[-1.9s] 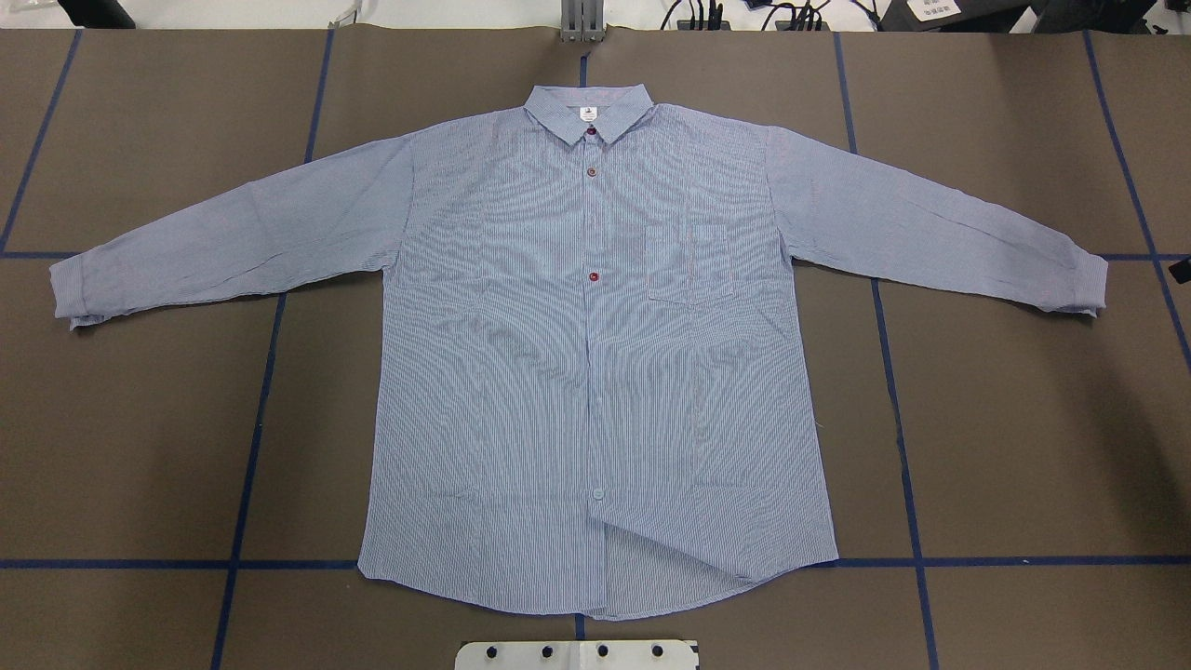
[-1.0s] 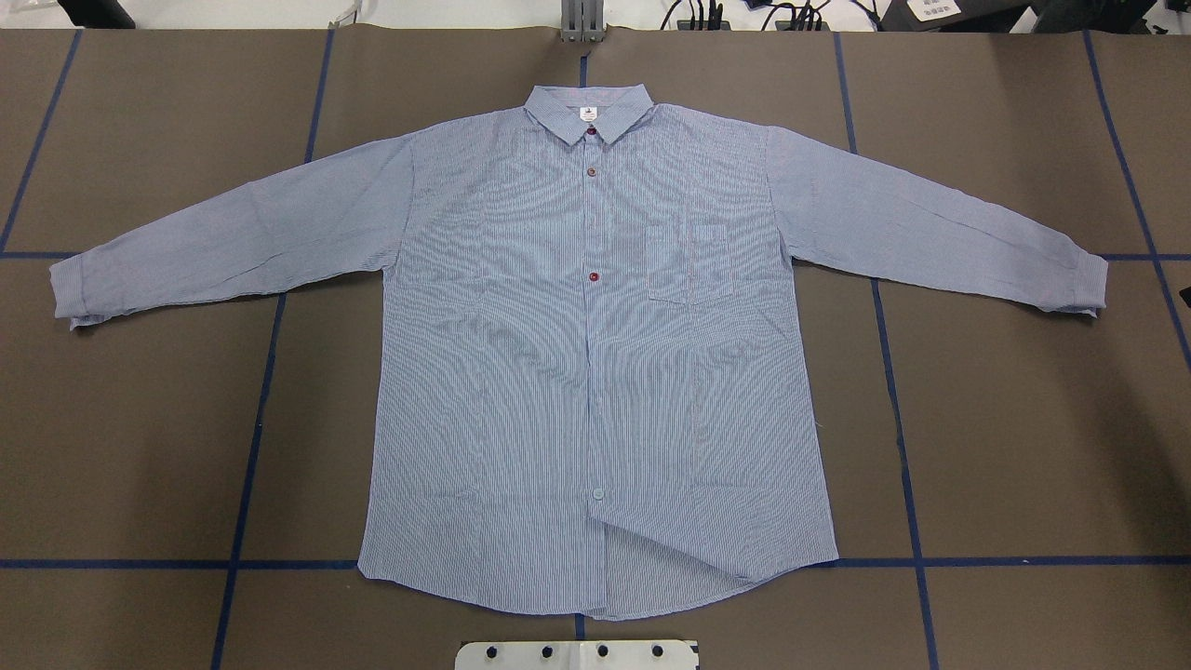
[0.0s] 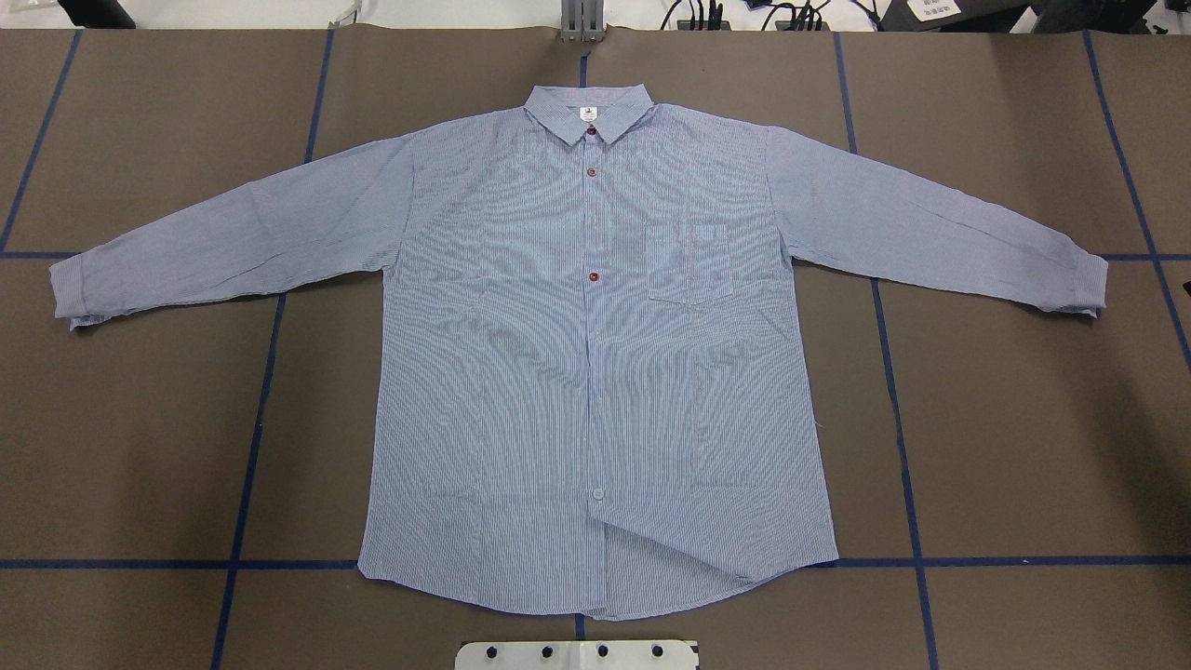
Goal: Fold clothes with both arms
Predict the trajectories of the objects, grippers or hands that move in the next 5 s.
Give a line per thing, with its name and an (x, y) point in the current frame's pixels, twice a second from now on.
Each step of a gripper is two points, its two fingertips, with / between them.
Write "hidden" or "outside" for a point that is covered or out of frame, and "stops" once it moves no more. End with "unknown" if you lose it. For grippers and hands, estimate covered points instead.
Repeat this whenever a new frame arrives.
light blue striped shirt: (588, 335) (588, 335) (588, 335) (588, 335) (588, 335) (588, 335) (588, 335) (589, 336) (589, 337) (576, 338) (564, 340)
robot's right gripper: (1189, 293)/outside (1174, 281)/outside (1120, 271)/(1185, 278) (1080, 273)/(1141, 291) (1066, 286)/(1124, 309) (1061, 296)/(1117, 317) (1059, 297)/(1105, 315) (1064, 301)/(1092, 312) (1065, 291)/(1069, 293) (979, 248)/(983, 249) (809, 213)/(813, 214)

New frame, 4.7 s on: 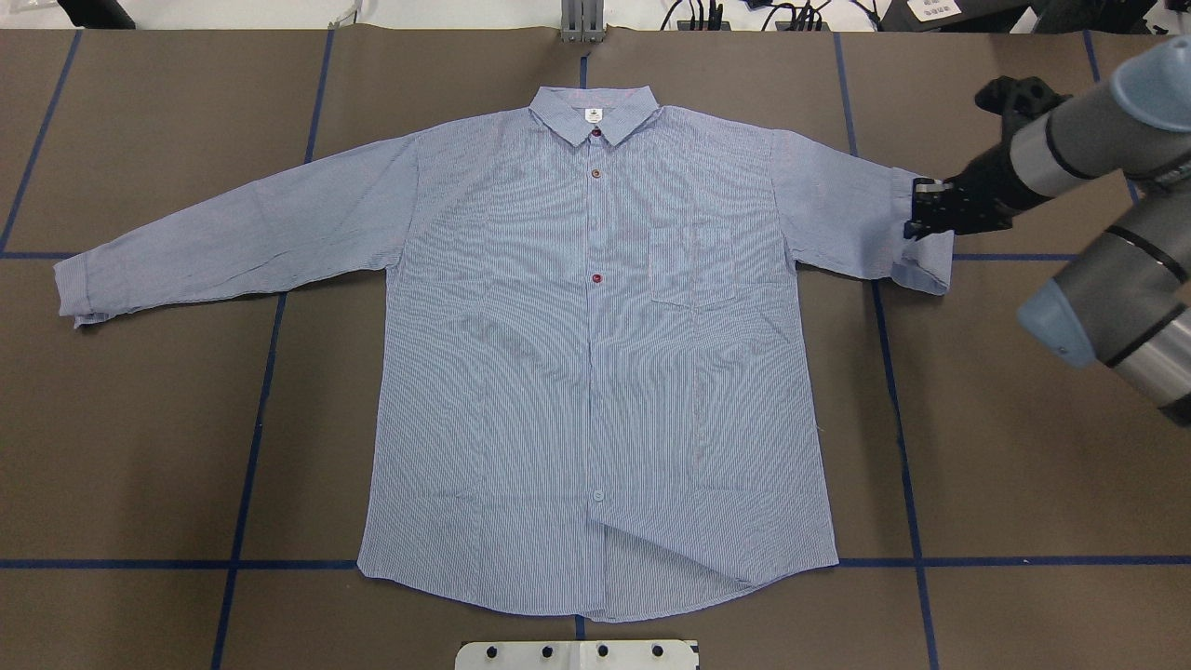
light blue striped shirt: (569, 339) (559, 342) (549, 344) stops
robot's left gripper: outside outside outside outside outside outside outside outside outside/(18, 229) outside/(45, 245) (25, 252)/(63, 259)
robot's right gripper: (905, 233)/(909, 234) (755, 202)/(759, 203) (640, 191)/(644, 192) (576, 195)/(580, 196) (541, 202)/(546, 203) (520, 211)/(525, 212) (503, 221)/(512, 223) (463, 213)/(515, 227) (453, 204)/(521, 230) (487, 217)/(553, 244) (517, 229)/(583, 256)

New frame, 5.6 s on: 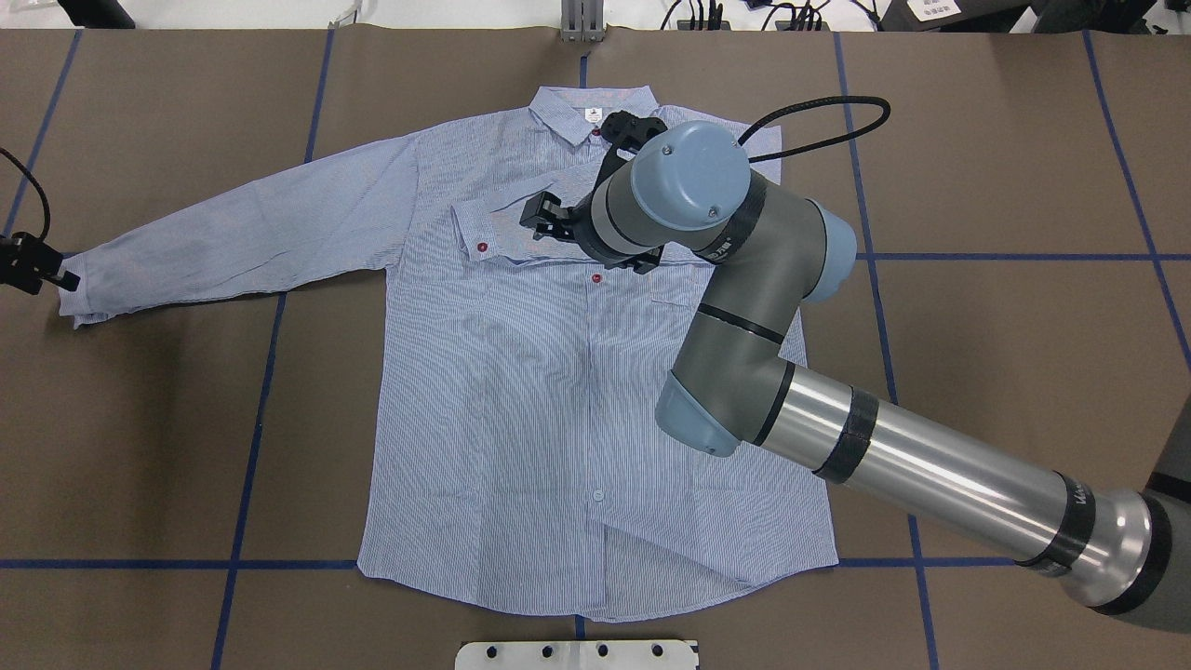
light blue striped shirt: (542, 348) (542, 348) (542, 348) (542, 348) (545, 348) (557, 349) (574, 353) (589, 358) stops
robot's left gripper: (40, 288)/(76, 286) (44, 301)/(78, 297) (53, 306)/(82, 303) (65, 309)/(83, 308) (88, 300)/(88, 300) (149, 243)/(150, 243) (361, 181)/(362, 181) (570, 192)/(570, 192) (660, 212)/(660, 211) (684, 248)/(686, 246) (682, 270)/(714, 242)
robot's right gripper: (540, 234)/(605, 260) (548, 234)/(613, 261) (555, 237)/(620, 263) (563, 239)/(628, 266) (604, 239)/(668, 267) (721, 222)/(784, 249) (814, 218)/(877, 241) (872, 218)/(936, 238) (877, 219)/(941, 238) (884, 220)/(948, 240) (892, 231)/(957, 251)

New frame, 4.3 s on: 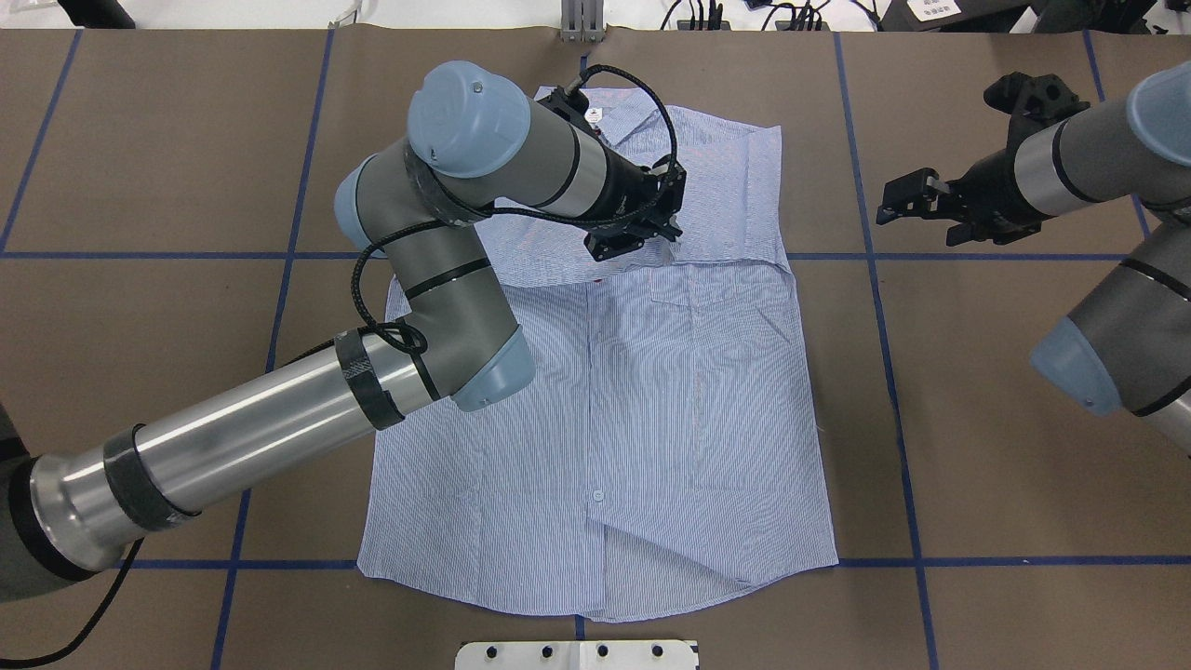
robot's left gripper: (673, 232)/(674, 232) (688, 263)/(704, 249) (668, 274)/(723, 225) (577, 271)/(632, 217) (522, 261)/(576, 211) (513, 261)/(566, 211) stops
robot's right gripper: (880, 218)/(944, 238) (891, 226)/(956, 245) (876, 253)/(940, 277) (788, 342)/(847, 382) (780, 477)/(835, 520) (788, 511)/(844, 553) (792, 517)/(847, 557) (793, 523)/(847, 562) (793, 530)/(844, 567) (801, 536)/(831, 559) (815, 544)/(816, 545)

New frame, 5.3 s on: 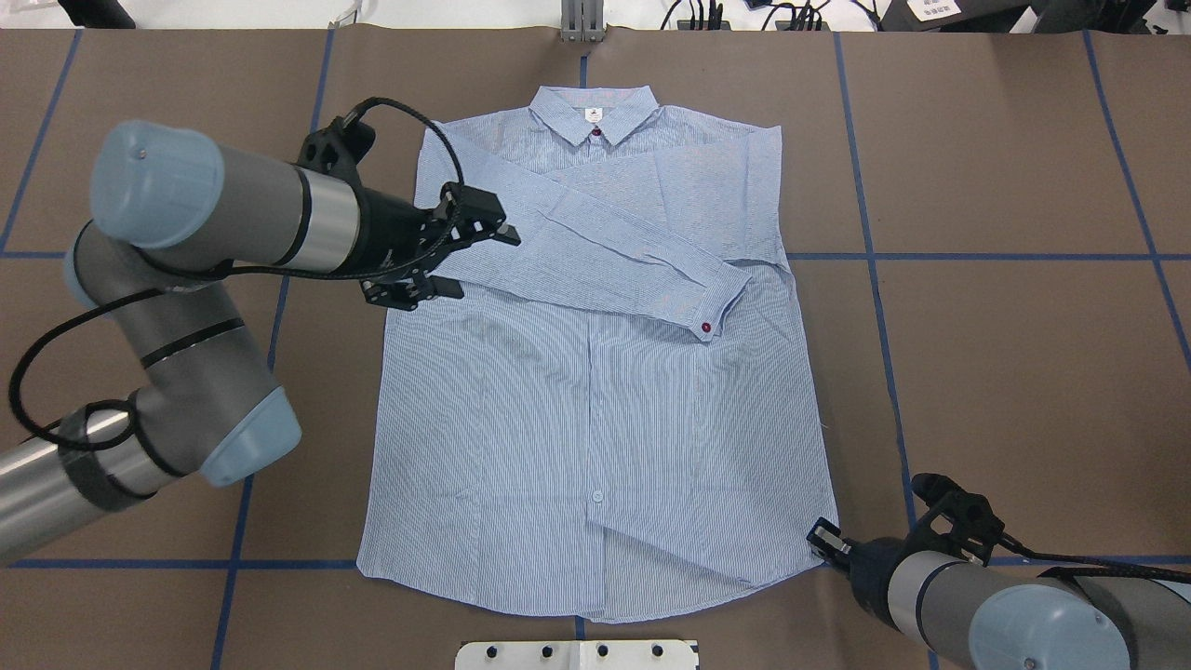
light blue striped shirt: (597, 363) (597, 363) (597, 363) (597, 363) (597, 363) (597, 363) (597, 363) (598, 367) (601, 395) (605, 397) (603, 333)
robot's left gripper: (464, 290)/(515, 243) (397, 419)/(450, 383) (355, 508)/(414, 478) (353, 548)/(411, 519) (351, 570)/(407, 541) (356, 575)/(405, 547) (381, 564)/(382, 564) (384, 566)/(385, 565) (385, 613)/(386, 612) (378, 576)/(379, 575) (411, 426)/(412, 425)
robot's right gripper: (818, 546)/(819, 547) (818, 549)/(819, 550) (817, 550)/(819, 551) (816, 551)/(817, 552) (817, 550)/(818, 552) (816, 550)/(817, 552) (815, 551)/(817, 552) (814, 550)/(816, 551) (852, 567)/(853, 568) (862, 528)/(863, 530) (815, 389)/(817, 391)

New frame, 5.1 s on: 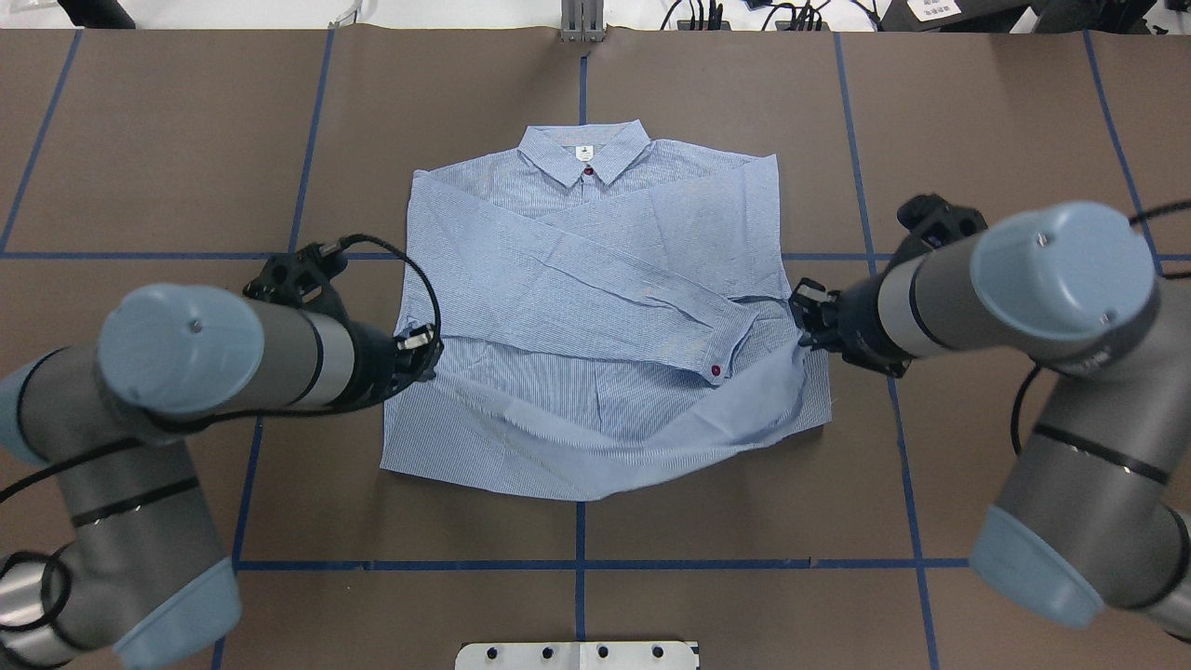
light blue striped shirt: (603, 314) (599, 295) (596, 275) (594, 261) (595, 253) stops
robot's left gripper: (424, 373)/(425, 373) (388, 255)/(389, 255) (377, 214)/(378, 213) (394, 180)/(395, 180) (405, 163)/(406, 162) (409, 156)/(423, 148) (389, 132)/(413, 116) (364, 143)/(387, 126) stops
robot's right gripper: (806, 340)/(807, 341) (800, 217)/(801, 218) (785, 178)/(787, 179) (775, 159)/(776, 160) (777, 159)/(779, 159) (758, 149)/(775, 156) (746, 125)/(802, 155) (773, 200)/(830, 240) (790, 261)/(839, 306) (786, 291)/(834, 335) (785, 311)/(821, 345)

